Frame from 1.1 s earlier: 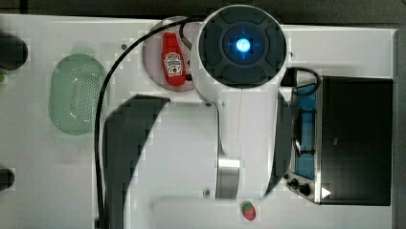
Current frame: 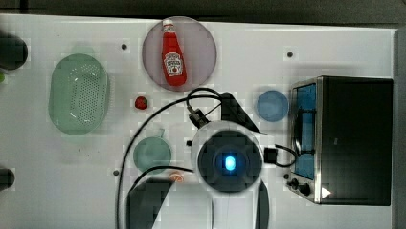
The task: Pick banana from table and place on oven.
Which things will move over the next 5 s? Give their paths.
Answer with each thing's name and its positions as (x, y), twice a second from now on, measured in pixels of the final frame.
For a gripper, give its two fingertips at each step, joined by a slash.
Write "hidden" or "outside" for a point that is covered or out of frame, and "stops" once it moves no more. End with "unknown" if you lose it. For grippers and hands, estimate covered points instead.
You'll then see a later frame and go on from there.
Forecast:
peeled toy banana: hidden (207, 143) (207, 143) (205, 144) (205, 141) (206, 136) (230, 120) (305, 133) (345, 152) hidden hidden
gripper: (226, 154)/(203, 123) (222, 156)/(207, 133) (220, 151)/(207, 130) (214, 145)/(207, 134) (213, 143)/(208, 135) (218, 138)/(212, 128) (250, 112)/(241, 95) (335, 135)/(329, 120) (374, 158)/(366, 146) (396, 167)/(377, 149) (392, 156)/(363, 132)

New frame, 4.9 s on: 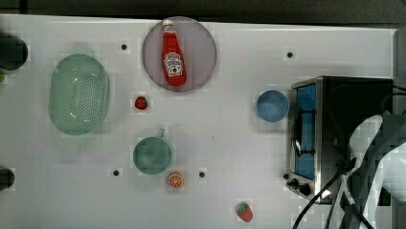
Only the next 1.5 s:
gripper: (397, 157)/(368, 132) (353, 137)/(323, 116) (255, 105)/(224, 79) (218, 138)/(182, 105)

